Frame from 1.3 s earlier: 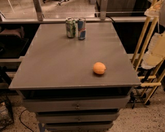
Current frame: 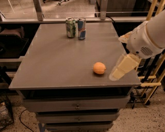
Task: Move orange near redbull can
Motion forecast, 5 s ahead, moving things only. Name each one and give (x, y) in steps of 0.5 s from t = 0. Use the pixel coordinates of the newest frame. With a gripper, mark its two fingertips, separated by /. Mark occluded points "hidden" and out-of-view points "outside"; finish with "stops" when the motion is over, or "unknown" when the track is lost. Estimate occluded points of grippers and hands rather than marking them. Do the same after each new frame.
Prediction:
orange: (99, 68) (99, 68) (99, 68) (99, 68) (99, 68) (99, 68) (98, 69) (107, 62) (112, 58) (116, 55) (112, 49)
robot gripper with yellow fingers: (111, 78)/(120, 39) (106, 80)/(116, 44) (102, 82)/(112, 49) (98, 82)/(108, 51) (94, 83)/(104, 53) (94, 78)/(100, 58) (93, 73)/(97, 62) (101, 66)/(105, 56) (106, 62)/(111, 52) (110, 58)/(114, 49) (106, 52)/(111, 44)

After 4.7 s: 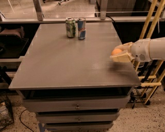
orange: (117, 54) (110, 46) (104, 41) (99, 39) (95, 38) (93, 38) (91, 38) (90, 38) (90, 38) stops
robot gripper with yellow fingers: (111, 57)/(115, 48) (104, 49)/(109, 41) (99, 44)/(103, 35) (94, 41)/(98, 34) (90, 40)/(94, 33) (87, 39)/(92, 33) (86, 39)/(91, 33) (85, 39)/(90, 33) (84, 39)/(89, 33) (83, 39)/(89, 33) (82, 42)/(92, 31)

